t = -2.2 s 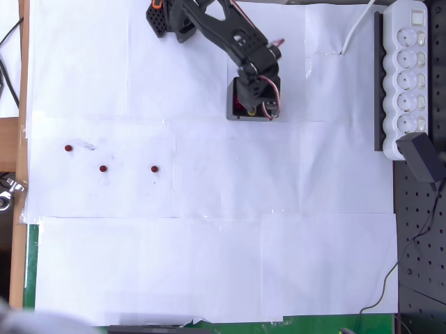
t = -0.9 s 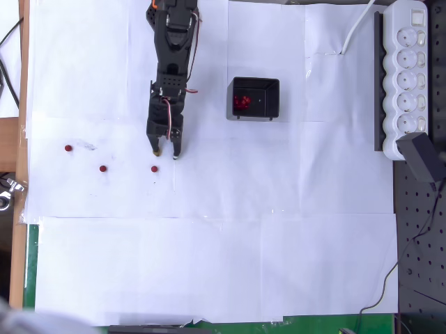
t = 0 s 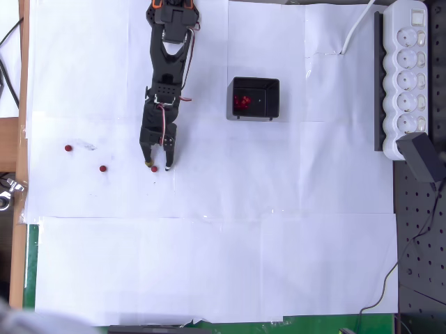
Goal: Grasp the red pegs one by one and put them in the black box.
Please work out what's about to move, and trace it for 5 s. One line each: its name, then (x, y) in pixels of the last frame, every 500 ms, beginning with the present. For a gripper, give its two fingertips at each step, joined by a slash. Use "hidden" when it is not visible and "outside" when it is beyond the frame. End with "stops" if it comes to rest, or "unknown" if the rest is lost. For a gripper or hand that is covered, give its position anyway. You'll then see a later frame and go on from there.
red peg: (154, 169) (154, 169) (157, 162) (184, 135) hidden hidden hidden (249, 101) stops
black robot gripper: (149, 166)/(167, 170) (148, 170)/(166, 174) (152, 163)/(165, 166) (180, 136)/(190, 139) (208, 121)/(223, 124) (229, 117)/(248, 120) (249, 113)/(273, 115) (164, 130)/(190, 136) (116, 134)/(139, 145) (103, 144)/(124, 156) (98, 157)/(120, 169)

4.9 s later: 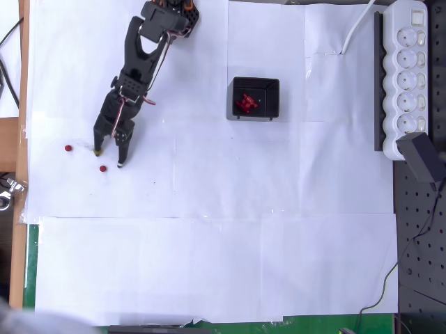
red peg: (102, 168) (102, 168) (102, 168) (102, 168) (103, 167) (103, 166) (104, 166) (104, 166) (104, 166) (104, 166) (126, 156)
black robot gripper: (98, 154)/(119, 167) (98, 163)/(120, 174) (96, 166)/(114, 175) (96, 169)/(108, 176) (96, 168)/(106, 174) (98, 165)/(107, 171) (102, 161)/(112, 167) (102, 162)/(113, 167) (101, 163)/(111, 168) (100, 165)/(110, 169) (121, 155)/(131, 159)

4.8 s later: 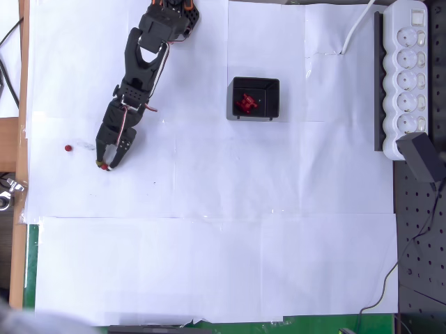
red peg: (104, 166) (170, 134) (236, 102) hidden (250, 97) stops
black robot gripper: (99, 166)/(109, 170) (164, 134)/(175, 137) (229, 103)/(240, 104) (246, 100)/(262, 101) (196, 112)/(216, 117) (142, 123)/(162, 131) (109, 129)/(125, 138) (76, 134)/(89, 145) (61, 141)/(72, 153) (66, 147)/(79, 159) (66, 147)/(73, 153)

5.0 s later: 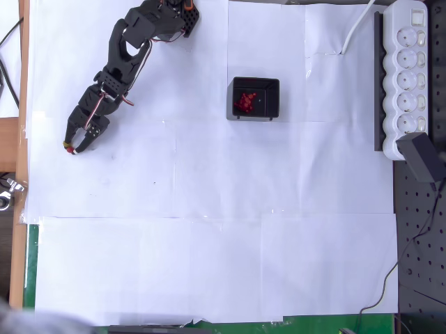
red peg: (70, 150) (133, 132) (195, 114) (258, 96) (254, 96) (251, 96) stops
black robot gripper: (66, 147)/(73, 153) (128, 130)/(137, 134) (190, 113)/(200, 116) (252, 97)/(263, 97) (247, 99)/(266, 100) (232, 99)/(254, 101) (175, 92)/(185, 93) (167, 84)/(173, 85) (168, 79)/(174, 80) stops

